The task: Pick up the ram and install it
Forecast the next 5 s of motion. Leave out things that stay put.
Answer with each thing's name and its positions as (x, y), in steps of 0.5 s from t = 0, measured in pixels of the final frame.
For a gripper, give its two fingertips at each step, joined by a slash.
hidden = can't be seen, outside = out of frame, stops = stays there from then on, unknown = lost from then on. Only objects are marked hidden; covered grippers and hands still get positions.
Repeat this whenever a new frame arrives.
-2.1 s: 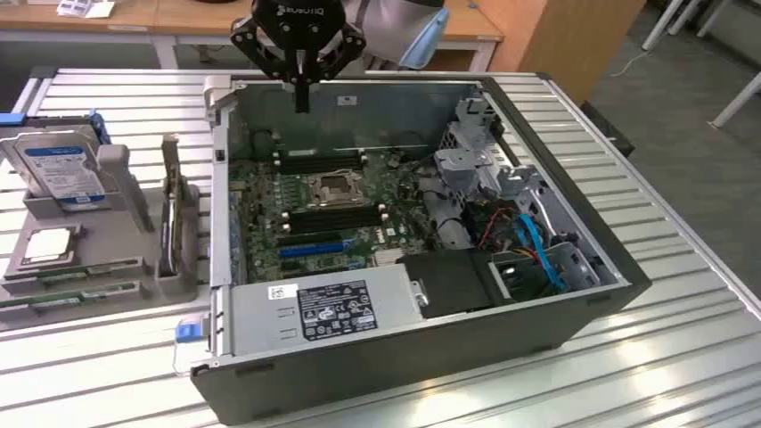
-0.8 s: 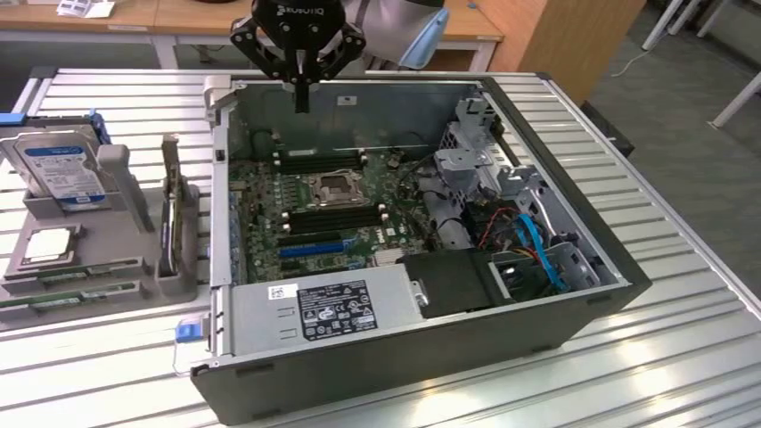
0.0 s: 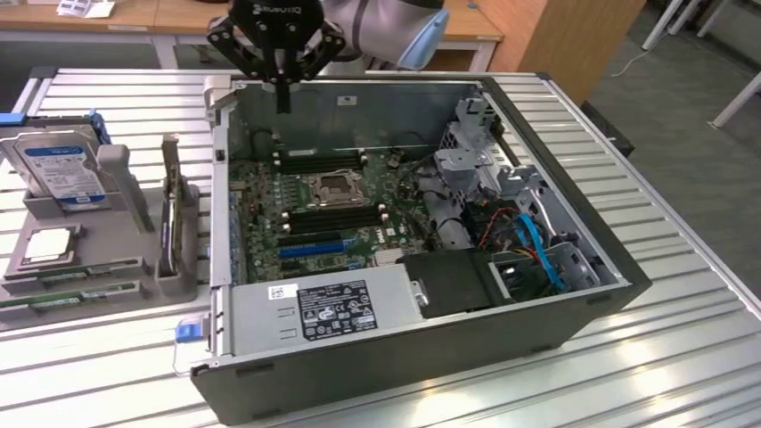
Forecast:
black two-finger gripper: (281, 113)/(288, 113) (257, 113)/(265, 113) (234, 114)/(242, 114) (212, 115)/(221, 115) (192, 115)/(200, 115) (171, 116)/(179, 116) (147, 117)/(156, 117) (122, 117)/(131, 117) (96, 118)/(105, 118) (69, 119)/(78, 119) (42, 121)/(52, 120)

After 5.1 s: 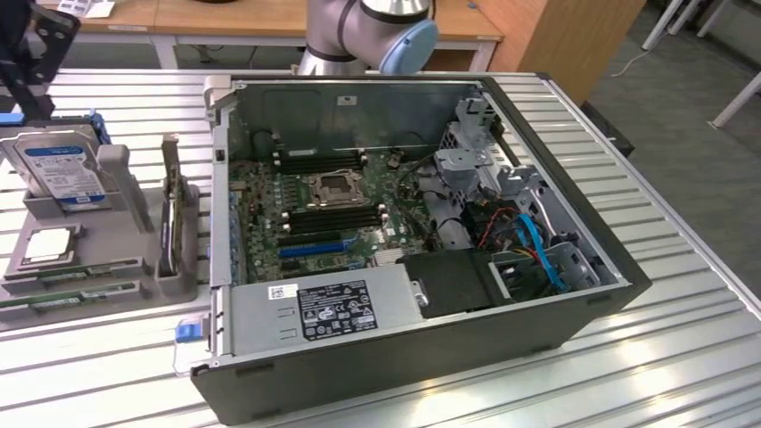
black two-finger gripper: (37, 121)/(46, 120) (32, 121)/(43, 119) (28, 122)/(39, 119) (25, 122)/(36, 118) (24, 122)/(34, 118) (21, 122)/(36, 118) (19, 122)/(38, 118) (17, 122)/(39, 118) stops

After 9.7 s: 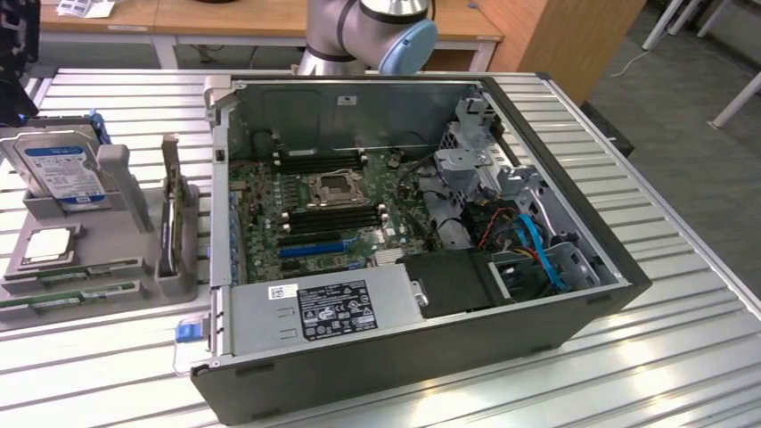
black two-finger gripper: (13, 127)/(29, 115) (13, 127)/(26, 115) (12, 127)/(25, 115) (11, 127)/(23, 115) (10, 127)/(21, 115) (10, 127)/(19, 115) (11, 130)/(21, 118) (15, 135)/(24, 123) (20, 142)/(29, 130) (26, 150)/(33, 138) (31, 157)/(38, 145)

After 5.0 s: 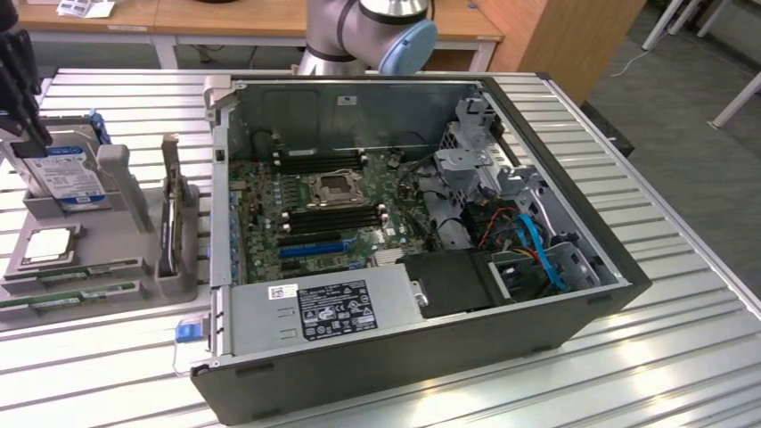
black two-finger gripper: (31, 157)/(38, 145) (36, 164)/(42, 152) (40, 170)/(46, 158) (45, 178)/(50, 166) (45, 195)/(50, 183) (43, 216)/(50, 202) (42, 239)/(49, 224) (43, 256)/(50, 241) (47, 265)/(53, 249) (50, 269)/(56, 253) (53, 272)/(59, 256)

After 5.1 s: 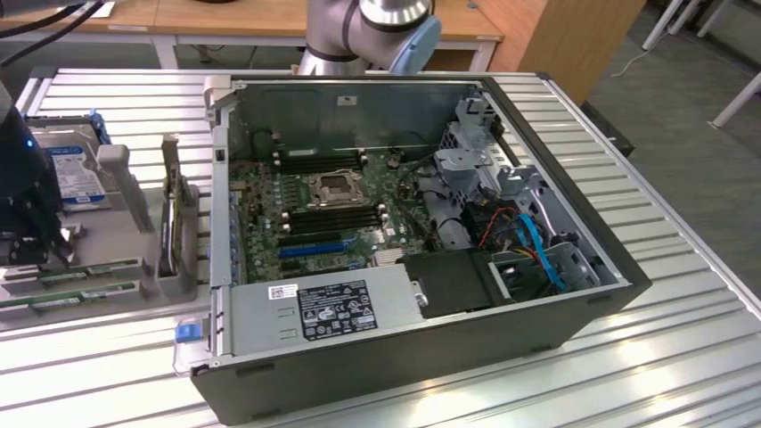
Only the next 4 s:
black two-finger gripper: (53, 272)/(59, 257) (57, 275)/(63, 261) (60, 279)/(66, 264) (54, 285)/(61, 269) (46, 291)/(53, 275) (44, 295)/(51, 279) (46, 297)/(52, 281) stops

